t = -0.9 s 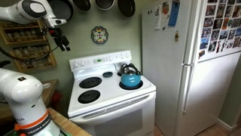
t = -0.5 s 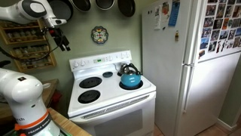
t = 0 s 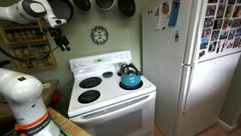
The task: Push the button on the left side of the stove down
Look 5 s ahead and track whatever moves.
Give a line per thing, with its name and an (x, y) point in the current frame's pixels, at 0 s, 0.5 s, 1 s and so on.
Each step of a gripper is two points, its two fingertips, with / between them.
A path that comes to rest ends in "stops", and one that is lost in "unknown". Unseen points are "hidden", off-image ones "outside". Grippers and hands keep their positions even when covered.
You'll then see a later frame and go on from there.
gripper: (70, 51)/(65, 51) (70, 51)/(65, 51) (71, 51)/(65, 51) (72, 55)/(65, 53) (78, 60)/(75, 59) (80, 61)/(80, 61) (82, 60)/(82, 60) (82, 59)/(82, 59) (81, 59)/(81, 59) (84, 62)/(84, 61) (87, 63)/(87, 63)

